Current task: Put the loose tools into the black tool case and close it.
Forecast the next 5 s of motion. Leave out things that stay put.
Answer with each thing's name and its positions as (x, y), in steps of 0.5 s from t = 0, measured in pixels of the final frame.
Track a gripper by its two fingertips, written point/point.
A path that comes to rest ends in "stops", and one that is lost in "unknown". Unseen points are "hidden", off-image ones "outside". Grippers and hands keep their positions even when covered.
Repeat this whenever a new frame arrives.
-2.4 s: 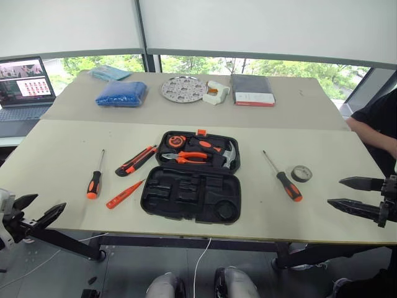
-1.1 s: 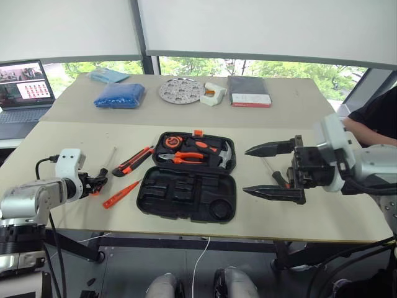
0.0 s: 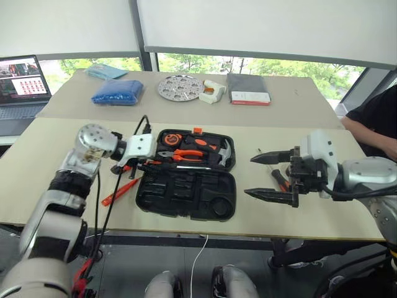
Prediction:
black and orange screwdriver: (174, 166) (178, 170) (178, 172) (180, 173) (181, 173) (179, 173) stops
black and orange screwdriver: (279, 177) (279, 177) (280, 177) (281, 178) (282, 177) (279, 173) (278, 163) (247, 158) (218, 173) (201, 183) (200, 183)
left gripper: (166, 165)/(165, 169) (176, 165)/(175, 172) (179, 163)/(179, 172) (183, 166)/(183, 173) (185, 143)/(186, 159) (190, 136)/(190, 161) (182, 146)/(178, 172) (168, 154)/(166, 181) (160, 160)/(159, 187) (155, 162)/(156, 190) (154, 161)/(156, 189)
right gripper: (250, 160)/(244, 191) (250, 159)/(243, 190) (249, 159)/(242, 189) (249, 160)/(242, 189) (291, 172)/(275, 193) (312, 178)/(293, 186) (287, 166)/(280, 171) (255, 159)/(251, 166) (227, 169)/(225, 180) (205, 172)/(203, 183) (196, 178)/(195, 182)

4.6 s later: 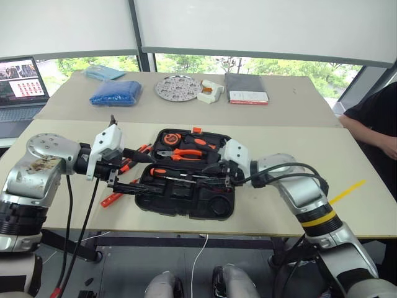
black and orange screwdriver: (201, 183) (200, 183) (200, 184) (205, 184) stops
orange voltage tester pen: (119, 193) (118, 193) (118, 193) (122, 191) (125, 191) (141, 161) (172, 184) stops
orange and black utility knife: (131, 160) (130, 160) (130, 160) (135, 158) (137, 159) stops
black tool case: (187, 174) (186, 174) (186, 174) (190, 174) stops
left gripper: (156, 161)/(157, 189) (151, 162)/(154, 190) (131, 169)/(139, 195) (96, 183)/(109, 202) (121, 188)/(125, 196) (129, 161)/(133, 169) (164, 177)/(163, 186) (167, 168)/(164, 184) (174, 163)/(171, 177) (174, 178)/(173, 187) (174, 184)/(173, 189)
right gripper: (202, 171)/(200, 181) (194, 178)/(194, 182) (198, 174)/(197, 186) (217, 166)/(213, 197) (220, 165)/(213, 197) (236, 179)/(231, 209) stops

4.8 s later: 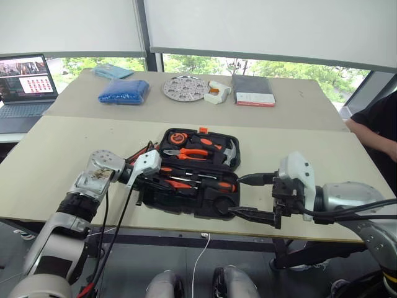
orange and black utility knife: (138, 157) (138, 157) (138, 157) (141, 156) (141, 154) (137, 148) (136, 142) (179, 201) stops
left gripper: (174, 186)/(174, 191) (174, 181)/(172, 186) (173, 176)/(171, 181) (116, 174)/(128, 186) (95, 159)/(111, 174) (112, 151)/(122, 163) (127, 142)/(131, 155) (168, 193)/(163, 210) (175, 185)/(167, 209) (182, 183)/(177, 194) (178, 192)/(175, 198)
right gripper: (237, 180)/(228, 210) (235, 179)/(227, 208) (234, 179)/(226, 207) (223, 164)/(216, 191) (219, 159)/(212, 186) (221, 164)/(213, 192) (221, 174)/(215, 203) (227, 180)/(218, 210) (229, 179)/(220, 209) (231, 179)/(221, 207) (232, 178)/(222, 206)

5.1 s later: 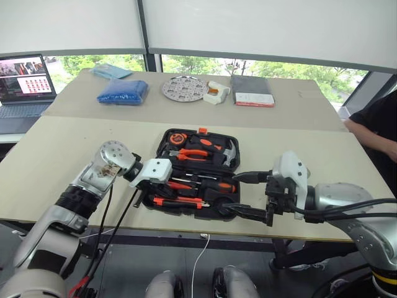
roll of black tape: (301, 174) (301, 174) (305, 174) (305, 174) (304, 175) (304, 175) (301, 174) (288, 172) (239, 195) (228, 207) (229, 213)
left gripper: (177, 194)/(174, 199) (179, 195)/(176, 199) (176, 204)/(174, 208) (175, 194)/(172, 199) (177, 189)/(175, 196) (188, 141)/(188, 166) (193, 156)/(189, 185) (189, 160)/(184, 189) (187, 171)/(179, 200) (185, 172)/(178, 200) (176, 175)/(172, 198)
right gripper: (232, 178)/(222, 206) (233, 178)/(223, 206) (233, 184)/(223, 213) (233, 187)/(224, 217) (246, 187)/(235, 214) (313, 182)/(293, 199) (308, 164)/(287, 176) (287, 168)/(278, 174) (236, 195)/(231, 203) (224, 209)/(222, 228) (231, 204)/(231, 221)

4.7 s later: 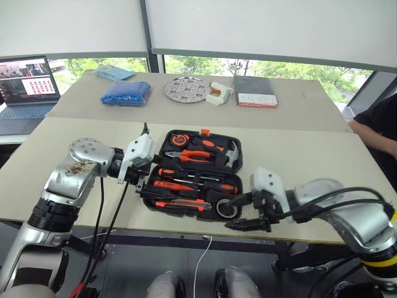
black and orange screwdriver: (185, 175) (186, 181) (187, 186) (188, 190) (189, 188) (187, 189) (191, 176) (194, 162) (195, 157) hidden hidden
black and orange screwdriver: (210, 186) (212, 192) (214, 197) (216, 201) (216, 198) (215, 199) (217, 185) (219, 170) (220, 165) hidden hidden
orange voltage tester pen: (175, 186) (176, 192) (177, 199) (178, 204) (179, 202) (178, 204) (182, 188) (186, 173) (187, 167) hidden hidden
orange and black utility knife: (184, 203) (185, 210) (186, 218) (188, 223) (190, 220) (189, 222) (192, 205) (195, 187) (197, 181) hidden hidden
roll of black tape: (227, 209) (230, 215) (233, 222) (236, 227) (237, 222) (237, 223) (237, 206) (238, 189) (238, 183) hidden hidden
black tool case: (195, 176) (197, 181) (199, 187) (201, 191) (201, 189) (201, 189) (204, 172) (207, 154) (210, 155) (210, 172) (209, 172)
left gripper: (184, 169)/(179, 197) (171, 179)/(168, 199) (159, 189)/(157, 201) (147, 193)/(147, 199) (143, 173)/(146, 181) (169, 158)/(169, 162) (169, 143)/(168, 147) (169, 128)/(168, 132) (157, 128)/(158, 133) (125, 140)/(131, 148) (179, 127)/(179, 130)
right gripper: (226, 205)/(225, 225) (235, 204)/(234, 218) (243, 203)/(244, 211) (253, 198)/(253, 202) (258, 178)/(254, 184) (238, 161)/(238, 165) (245, 148)/(244, 152) (251, 135)/(251, 139) (257, 149)/(256, 153) (263, 191)/(260, 197) (238, 214)/(236, 217)

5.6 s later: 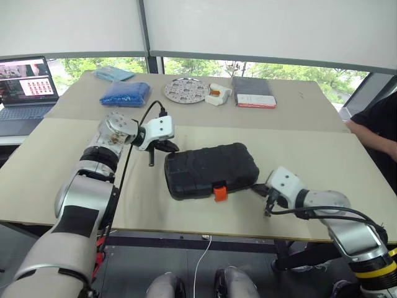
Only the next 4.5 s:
black tool case: (211, 171) (214, 177) (217, 180) (217, 180) (218, 180) stops
left gripper: (179, 148)/(177, 151) (176, 163)/(175, 167) (179, 176)/(178, 180) (217, 177)/(215, 181) (219, 175)/(217, 179) (219, 175)/(218, 179) (220, 174)/(219, 178) (219, 172)/(218, 176) (222, 172)/(220, 176) (225, 173)/(224, 177)
right gripper: (251, 185)/(251, 188) (257, 181)/(256, 184) (256, 182)/(256, 185) (252, 188)/(251, 191) (244, 189)/(244, 191) (241, 191)/(240, 193) (242, 196)/(241, 198) (242, 186)/(242, 188) (248, 202)/(247, 204) (245, 202)/(244, 205)

